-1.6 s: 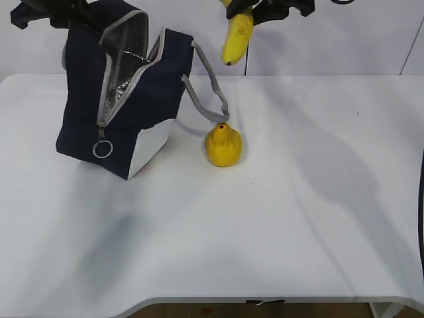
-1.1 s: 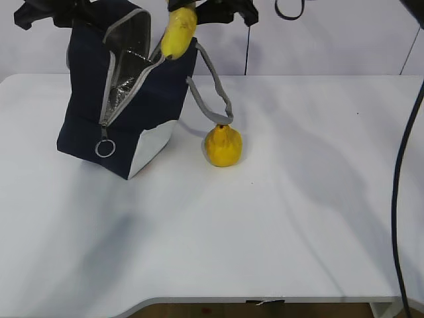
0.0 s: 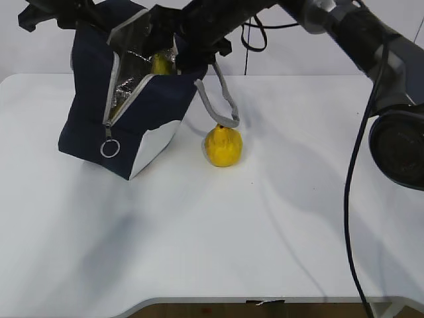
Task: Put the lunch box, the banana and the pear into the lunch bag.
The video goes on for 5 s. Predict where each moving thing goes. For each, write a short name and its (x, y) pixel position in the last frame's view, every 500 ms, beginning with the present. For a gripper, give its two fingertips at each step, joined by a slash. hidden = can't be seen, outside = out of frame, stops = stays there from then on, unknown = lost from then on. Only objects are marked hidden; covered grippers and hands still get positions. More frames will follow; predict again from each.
yellow banana: (143, 82) (141, 81) (139, 81) (138, 80) (134, 78) hidden hidden hidden hidden hidden hidden
navy zippered lunch bag: (127, 94) (124, 93) (122, 93) (120, 93) (114, 94) (112, 95) stops
robot's left gripper: (109, 28)/(109, 28) (106, 29)/(107, 29) (104, 31)/(105, 31) (101, 33)/(101, 32) (94, 37)/(94, 37) (95, 41)/(95, 41) stops
robot's right gripper: (138, 56)/(168, 66) (175, 23)/(208, 25) (183, 15)/(214, 18) (212, 53)/(242, 51) (212, 93)/(241, 91) (213, 114)/(240, 105) (216, 127)/(242, 116) (213, 139)/(235, 122) (212, 145)/(233, 127) (205, 151)/(226, 133) (201, 147)/(221, 129)

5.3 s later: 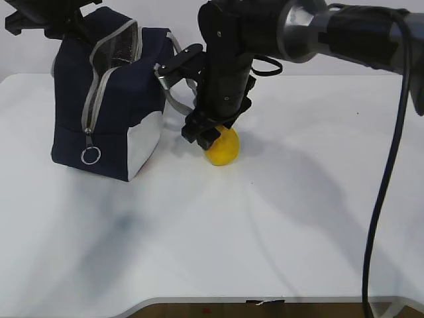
yellow pear: (221, 144) (222, 145) (223, 145) (225, 142) (240, 109) (249, 54) (230, 42) (191, 44) (153, 46) (134, 75) (123, 97)
navy zippered lunch bag: (111, 96) (111, 96) (111, 96) (111, 96) (111, 96) (111, 96) (114, 96) (118, 95) stops
robot's left gripper: (95, 42)/(96, 42) (95, 42)/(96, 42) (95, 42)/(96, 42) (95, 42)/(96, 42) (95, 42)/(96, 42) (97, 43)/(97, 43) (104, 42)/(104, 42) (111, 40)/(111, 40) (116, 37)/(116, 37) stops
robot's right gripper: (206, 143)/(225, 125) (210, 140)/(228, 121) (214, 137)/(227, 123) (218, 135)/(229, 123) (232, 100)/(244, 87) (246, 36)/(260, 22) (222, 23)/(239, 11) outside (147, 14)/(165, 11) (126, 44)/(144, 42) (112, 30)/(146, 26)

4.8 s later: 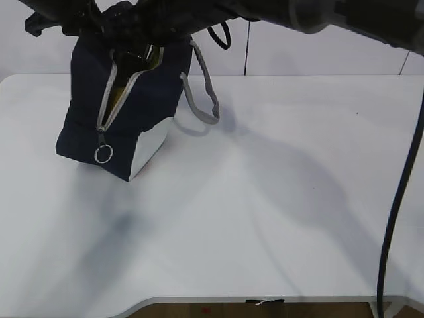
yellow banana: hidden hidden hidden hidden hidden hidden hidden (193, 68) (205, 79) hidden hidden
navy zippered lunch bag: (122, 95) (118, 95) (118, 95) (119, 94) (125, 91) (132, 88) (159, 84) (193, 78) (210, 90) (225, 95) (228, 100)
robot's left gripper: (116, 37)/(116, 37) (111, 39)/(112, 39) (111, 39)/(112, 39) (111, 39)/(112, 39) (111, 39)/(112, 39) (117, 38)/(118, 37) (160, 30)/(160, 30) (186, 28)/(186, 28) (192, 36)/(193, 35) (216, 45)/(216, 45) (219, 54)/(219, 53)
robot's right gripper: (110, 40)/(144, 35) (160, 36)/(191, 35) (189, 37)/(211, 47) (170, 51)/(190, 65) (172, 57)/(183, 65) (169, 43)/(169, 43) (218, 19)/(218, 19) (235, 18)/(236, 18) (257, 41)/(258, 41) (265, 38)/(266, 38) (265, 51)/(266, 51)

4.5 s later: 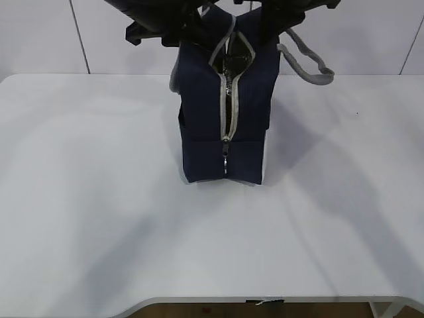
navy zippered lunch bag: (226, 95) (229, 101) (231, 106) (234, 111) stops
robot's left gripper: (216, 45)/(216, 45) (218, 54)/(219, 54) (214, 62)/(224, 57) (197, 51)/(217, 42) (151, 39)/(172, 34) (147, 41)/(168, 38) (147, 41)/(167, 39) (148, 41)/(167, 39) (148, 41)/(167, 39) (148, 40)/(167, 39) (149, 37)/(167, 36)
robot's right gripper: (266, 38)/(267, 38) (265, 51)/(266, 51) (258, 52)/(273, 51) (263, 20)/(288, 19) outside (308, 38)/(336, 37) (327, 125)/(353, 119) (303, 173)/(324, 161) (255, 172)/(272, 159) (242, 188)/(257, 172) (237, 200)/(250, 179)

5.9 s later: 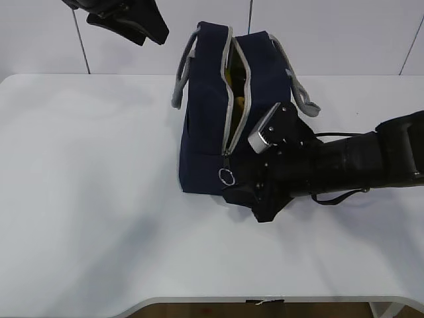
navy zippered lunch bag: (234, 111) (234, 111) (234, 111) (234, 111) (235, 110) (236, 110) (236, 109) (236, 108) (233, 106) (229, 105) (227, 103)
robot's left gripper: (150, 39)/(169, 38) (151, 38)/(169, 37) (151, 37)/(169, 36) (151, 37)/(169, 36) (151, 37)/(169, 36) (153, 35)/(171, 34) (154, 34)/(172, 33) (156, 33)/(174, 31) (160, 33)/(178, 30) (171, 45)/(187, 42) (170, 55)/(186, 51)
robot's right gripper: (222, 196)/(234, 176) (215, 193)/(226, 178) (219, 188)/(224, 181) (221, 185)/(221, 184) (226, 166)/(226, 166) (234, 174)/(234, 174) (245, 173)/(245, 172) (246, 132)/(246, 131) (235, 76)/(235, 75) (234, 67)/(234, 67) (227, 54)/(227, 54)

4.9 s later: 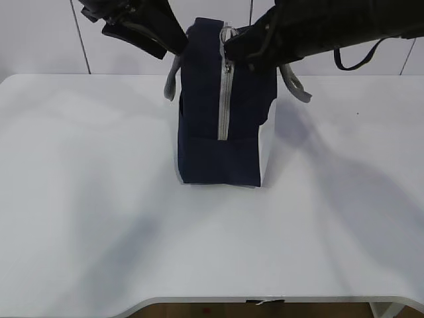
robot's left gripper: (171, 53)/(187, 50) (170, 73)/(189, 69) (178, 66)/(197, 60) (177, 83)/(196, 79) (196, 75)/(216, 73) (187, 109)/(206, 110) (193, 87)/(211, 88) (201, 82)/(202, 82) (203, 83)/(203, 83) (206, 87)/(206, 87) (210, 96)/(210, 96)
robot's right gripper: (227, 51)/(228, 51) (226, 59)/(226, 58) (226, 58)/(226, 58) (225, 57)/(225, 57) (225, 57)/(225, 57) (224, 58)/(224, 58) (224, 58)/(224, 58) (224, 58)/(224, 58) (225, 41)/(225, 40) (224, 32)/(224, 32) (219, 28)/(219, 28)

